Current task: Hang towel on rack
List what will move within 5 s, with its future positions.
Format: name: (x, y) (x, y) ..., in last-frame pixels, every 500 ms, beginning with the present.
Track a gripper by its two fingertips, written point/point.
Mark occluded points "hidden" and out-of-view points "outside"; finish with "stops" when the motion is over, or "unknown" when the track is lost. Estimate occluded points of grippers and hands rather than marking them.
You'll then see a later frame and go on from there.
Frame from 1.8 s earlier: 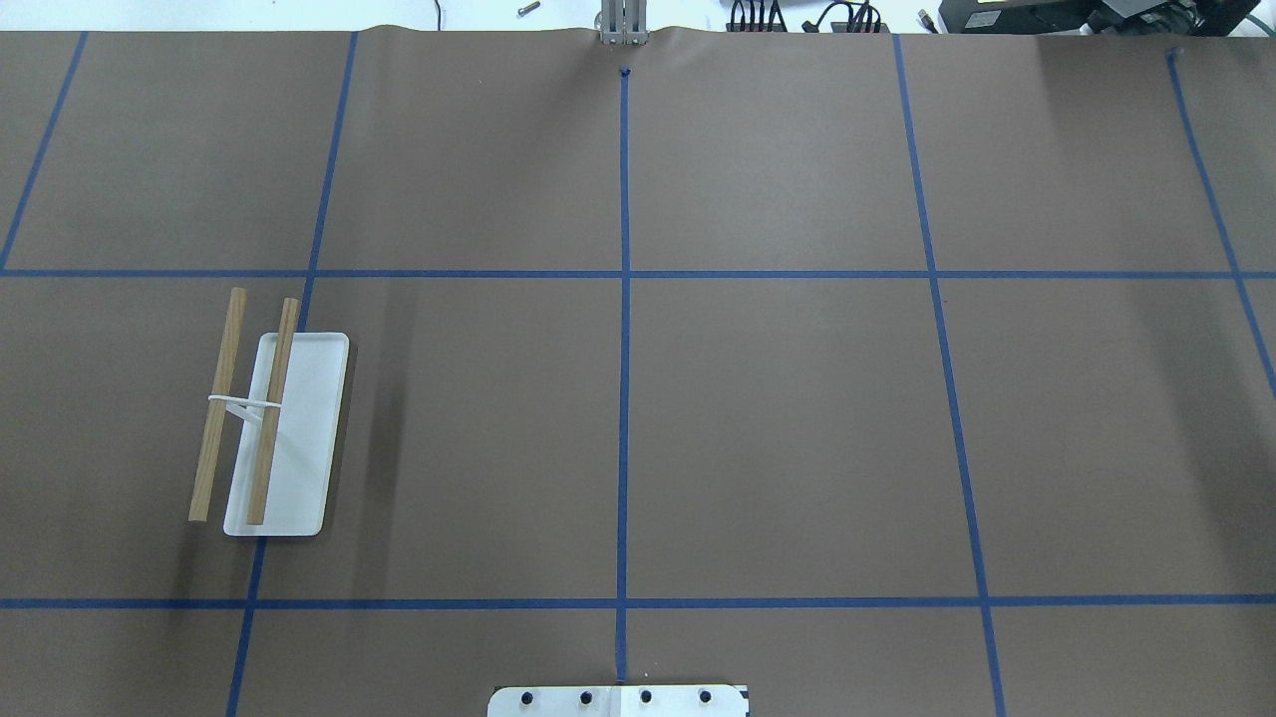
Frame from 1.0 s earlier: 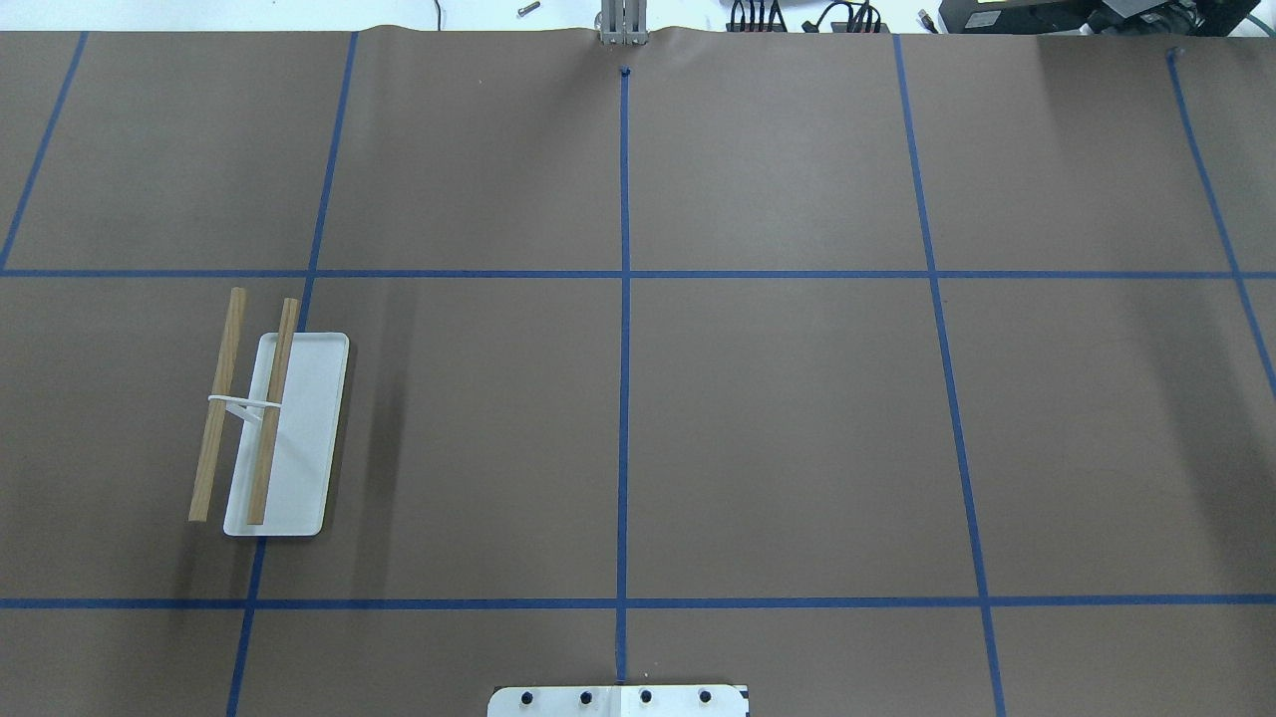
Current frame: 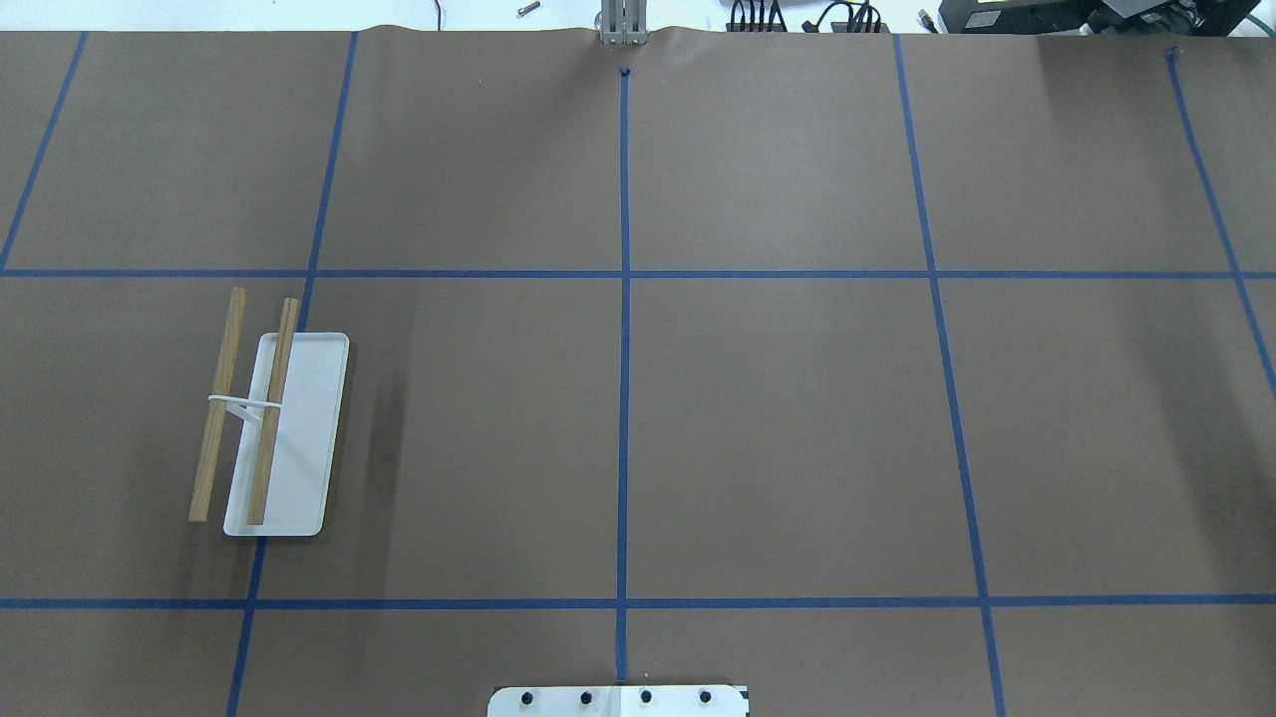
blue and grey towel: hidden hidden hidden hidden hidden hidden hidden hidden hidden (1185, 236) (1065, 197)
robot's left gripper: outside outside outside outside outside outside outside outside outside outside (73, 126)/(135, 98)
robot's right gripper: outside outside outside outside outside outside outside outside outside outside (1130, 118)/(1130, 118)

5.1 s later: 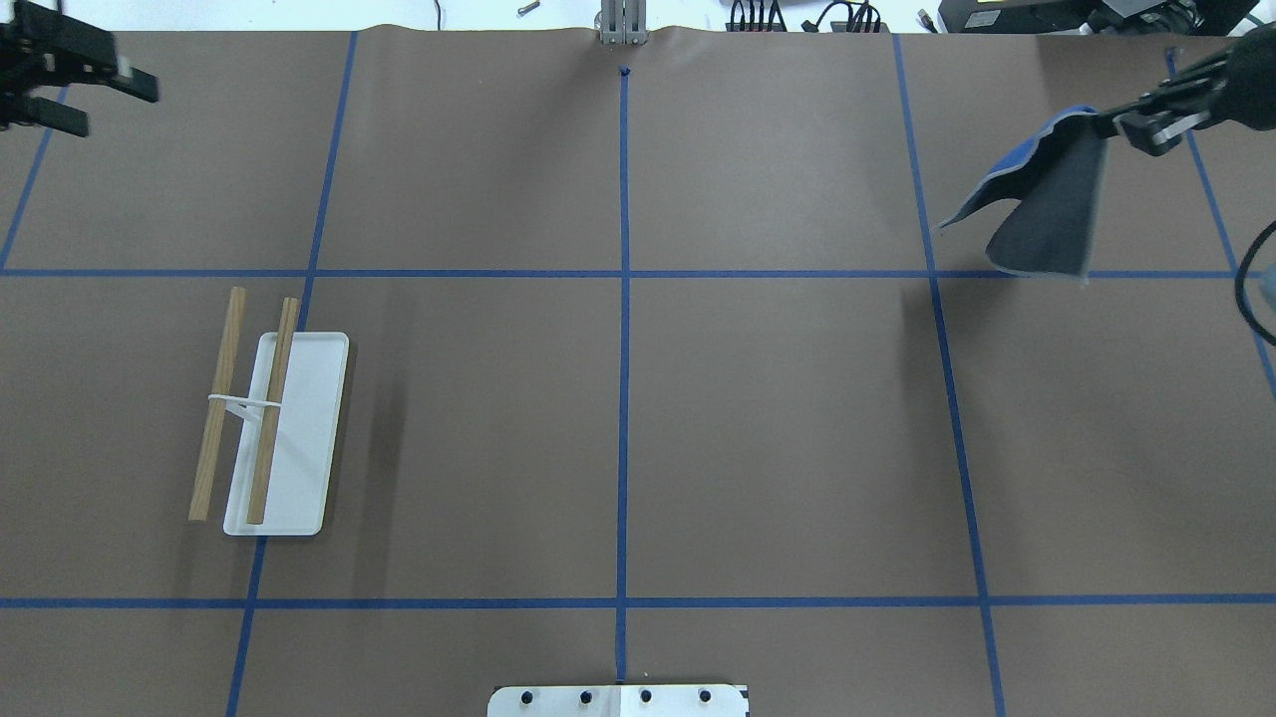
blue and grey towel: (1041, 193) (849, 208) (725, 225) (682, 232) (640, 239) (633, 240) (624, 250) (615, 260) (581, 247) (538, 255) (435, 284)
robot's left gripper: (129, 136)/(192, 102) (347, 178)/(408, 121) (449, 199)/(501, 122) (534, 224)/(572, 137) (571, 241)/(601, 160) (582, 236)/(606, 159) (596, 209)/(605, 179) (595, 185)/(595, 184) (591, 180)/(591, 178) (547, 187)/(547, 186) (451, 215)/(451, 214)
robot's right gripper: (1088, 117)/(1089, 116) (873, 135)/(873, 135) (737, 154)/(737, 153) (663, 165)/(663, 165) (646, 164)/(646, 163) (630, 163)/(631, 163) (630, 174)/(631, 174) (636, 208)/(637, 208) (628, 241)/(676, 224) (772, 220)/(864, 199) (990, 179)/(1076, 151)

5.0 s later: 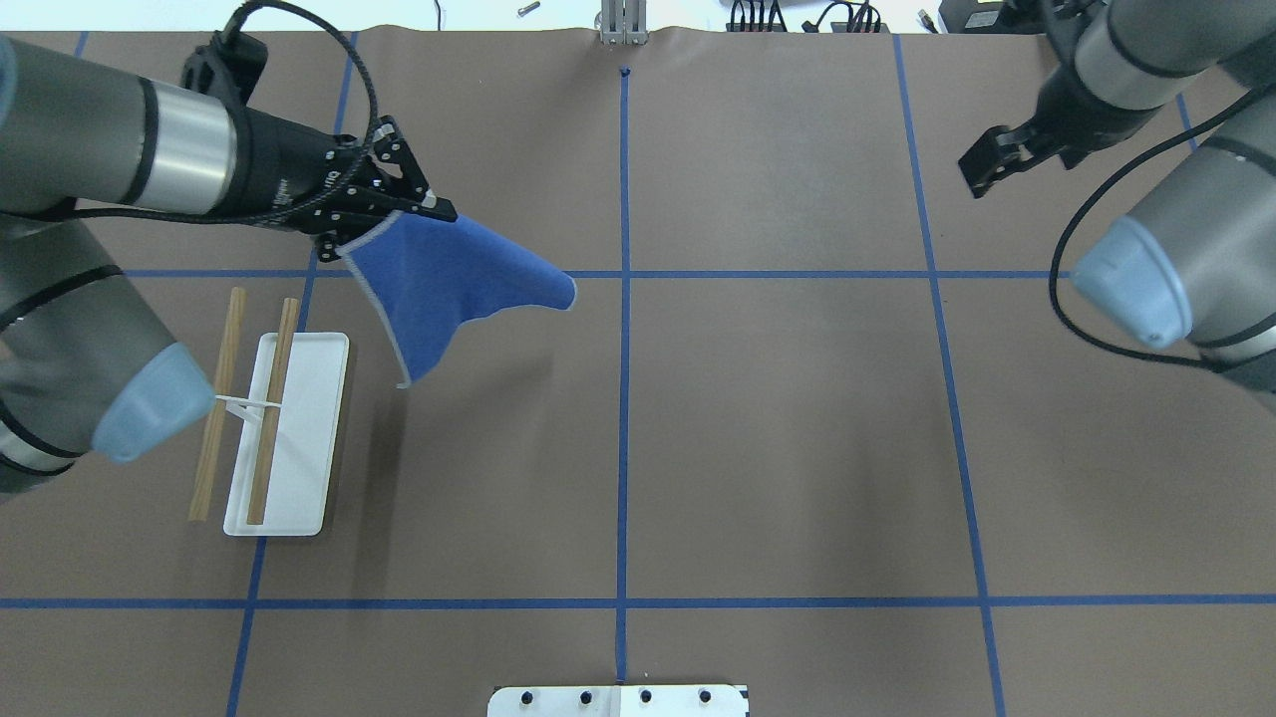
blue and grey towel: (445, 283) (320, 302) (263, 321) (211, 337) (243, 343) (268, 342) stops
robot's left gripper: (460, 213)/(461, 212) (321, 245)/(322, 245) (224, 303)/(224, 303) (153, 291)/(154, 291) (129, 295)/(140, 297) (88, 280)/(138, 290) outside/(45, 262) outside outside outside outside
robot's right gripper: (974, 181)/(1062, 153) (1168, 167)/(1248, 137) outside outside outside outside outside outside stops

